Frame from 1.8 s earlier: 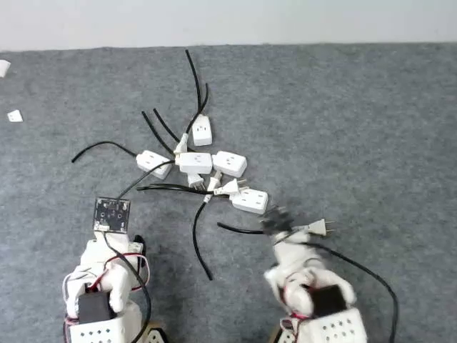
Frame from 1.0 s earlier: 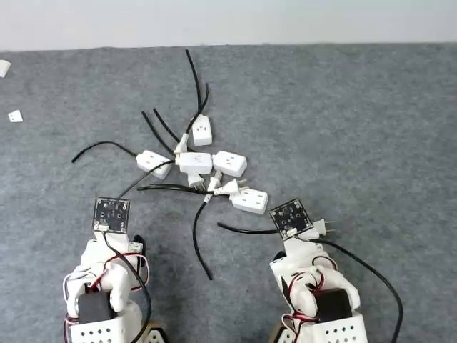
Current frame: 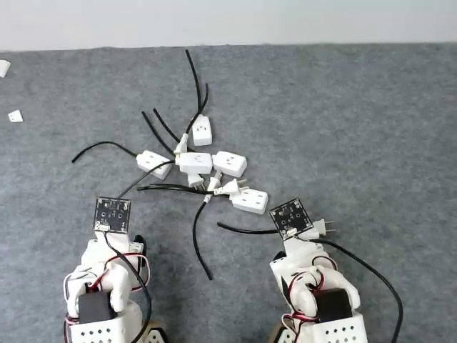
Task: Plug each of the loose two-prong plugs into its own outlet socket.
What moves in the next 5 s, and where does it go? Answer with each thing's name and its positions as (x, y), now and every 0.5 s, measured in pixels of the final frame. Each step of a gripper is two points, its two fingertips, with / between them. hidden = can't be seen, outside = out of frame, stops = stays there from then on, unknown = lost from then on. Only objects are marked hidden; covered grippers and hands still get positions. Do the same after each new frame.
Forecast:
left gripper: (120, 235)/(139, 236) (120, 235)/(139, 236) (120, 235)/(139, 236) (120, 235)/(139, 236) (120, 235)/(139, 236) (120, 235)/(139, 236) (120, 235)/(139, 236) (120, 235)/(139, 236) (115, 230)/(134, 230) (107, 221)/(126, 219) (99, 212)/(118, 209)
right gripper: (280, 252)/(292, 246) (280, 252)/(292, 246) (280, 252)/(292, 246) (280, 252)/(292, 246) (280, 252)/(292, 246) (280, 252)/(292, 246) (280, 252)/(292, 246) (280, 252)/(292, 246) (286, 248)/(298, 242) (295, 242)/(307, 237) (304, 235)/(317, 231)

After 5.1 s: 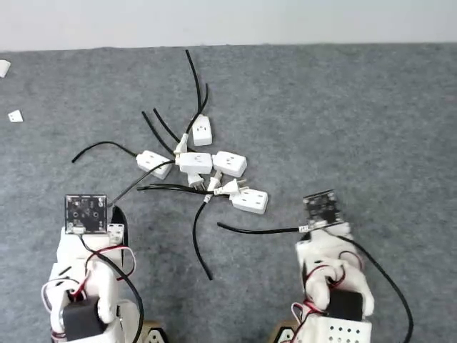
left gripper: (97, 210)/(116, 207) (89, 207)/(115, 202) (106, 203)/(134, 200) (115, 201)/(142, 199) (127, 180)/(158, 183) (132, 158)/(160, 165) (139, 151)/(154, 166) (147, 148)/(150, 168) (150, 146)/(155, 165) (151, 153)/(157, 176) (153, 152)/(158, 172)
right gripper: (306, 234)/(318, 230) (328, 219)/(341, 220) (327, 218)/(340, 217) (295, 213)/(307, 209) (291, 207)/(303, 203) (293, 203)/(305, 200) stops

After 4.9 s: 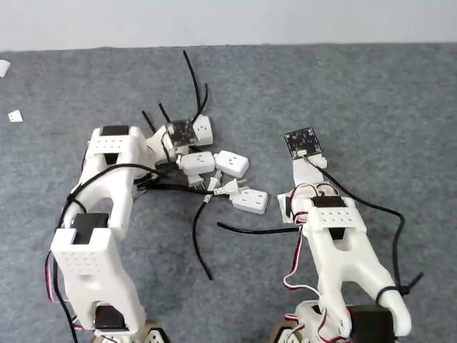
white outlet socket with black cord: (149, 164) (150, 152) (151, 148) (152, 145) (153, 148) (134, 137) (135, 158) (152, 191) (167, 208) (179, 222) (179, 222)
left gripper: (154, 154)/(159, 176) (151, 141)/(156, 158) (152, 138)/(157, 156) (153, 136)/(158, 154) (152, 139)/(159, 155) (128, 131)/(145, 137) (124, 151)/(147, 152) (141, 182)/(164, 183) (157, 198)/(180, 201) (166, 209)/(191, 214) (140, 205)/(167, 208)
right gripper: (293, 200)/(305, 197) (293, 200)/(305, 197) (293, 200)/(305, 197) (293, 200)/(305, 197) (293, 200)/(305, 197) (293, 200)/(305, 197) (293, 200)/(305, 197) (293, 200)/(305, 197) (293, 200)/(305, 197) (293, 200)/(305, 197) (281, 201)/(291, 195)

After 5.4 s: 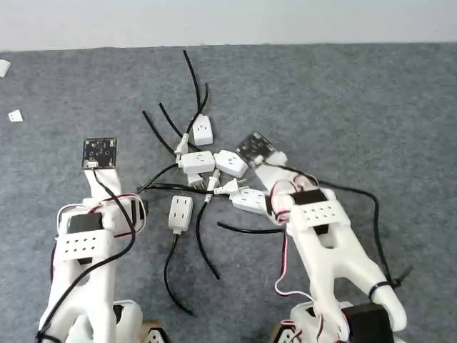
white two-prong plug with black cord: (213, 189) (212, 184) (210, 180) (205, 177) (202, 178) (197, 182) (197, 182) (196, 181) (195, 180) (195, 176) hidden
white outlet socket with black cord: (193, 165) (191, 164) (188, 162) (183, 159) stops
white outlet socket with black cord: (227, 161) (225, 155) (223, 149) stops
white two-prong plug with black cord: (208, 200) (207, 195) (205, 191) (205, 190) (204, 190) (204, 191) (204, 191) (203, 191) (202, 190) (203, 190) (206, 191)
left gripper: (116, 204)/(145, 202) (115, 199)/(144, 195) (114, 195)/(143, 188) stops
right gripper: (268, 202)/(278, 194) (245, 193)/(250, 181) (226, 186)/(228, 169) (225, 183)/(229, 165) (223, 185)/(227, 167) (215, 190)/(217, 172) (211, 191)/(212, 173) (209, 189)/(211, 174) (208, 187)/(209, 175) (227, 175)/(229, 165) (316, 150)/(325, 145)

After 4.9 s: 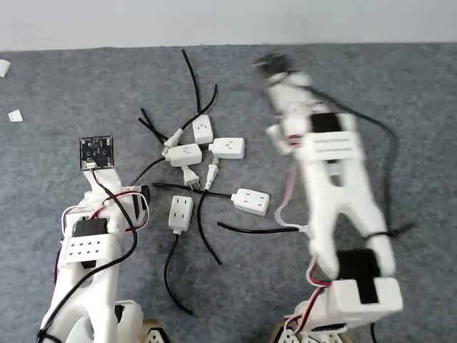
white two-prong plug with black cord: hidden (389, 170) (388, 177) (393, 187) (392, 186) (390, 183) (389, 181) (385, 180) (377, 175) (369, 170) (328, 165)
left gripper: (116, 194)/(146, 186) (116, 194)/(146, 186) (116, 194)/(146, 186) (116, 194)/(146, 186) (117, 194)/(146, 186) (117, 194)/(146, 186) (117, 194)/(146, 186) (117, 194)/(146, 187) (117, 194)/(147, 187) (118, 194)/(147, 188) (125, 197)/(152, 196)
right gripper: (297, 141)/(306, 136) (391, 184)/(401, 180) (387, 191)/(399, 190) (392, 199)/(407, 201) (389, 197)/(402, 197) (387, 194)/(400, 194) (386, 194)/(397, 193) (383, 192)/(395, 191) (376, 188)/(387, 186) (369, 183)/(380, 181) (330, 180)/(341, 177)

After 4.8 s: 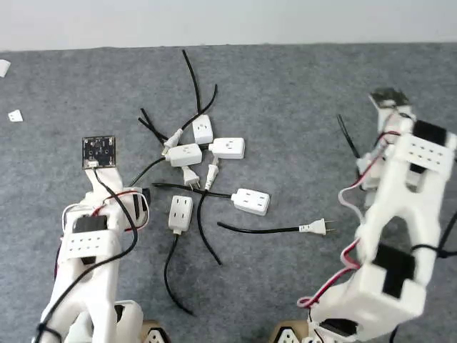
white two-prong plug with black cord: (364, 167) (274, 163) (198, 163) (197, 161) (184, 173) (181, 175) (182, 177) (186, 179) (196, 177) (189, 182) (185, 184)
left gripper: (118, 194)/(147, 189) (136, 202)/(158, 207) (151, 207)/(167, 222) (152, 207)/(169, 221) (152, 207)/(169, 221) (152, 207)/(169, 221) (152, 207)/(169, 221) (152, 207)/(169, 221) (122, 193)/(151, 194) (106, 185)/(136, 176) (105, 185)/(136, 176)
right gripper: (365, 180)/(376, 178) (278, 180)/(288, 175) (205, 182)/(215, 175) (204, 181)/(214, 174) (193, 192)/(202, 184) (189, 195)/(198, 187) (186, 196)/(195, 188) (188, 196)/(196, 189) (194, 192)/(204, 188) (187, 197)/(197, 194) (182, 199)/(192, 196)

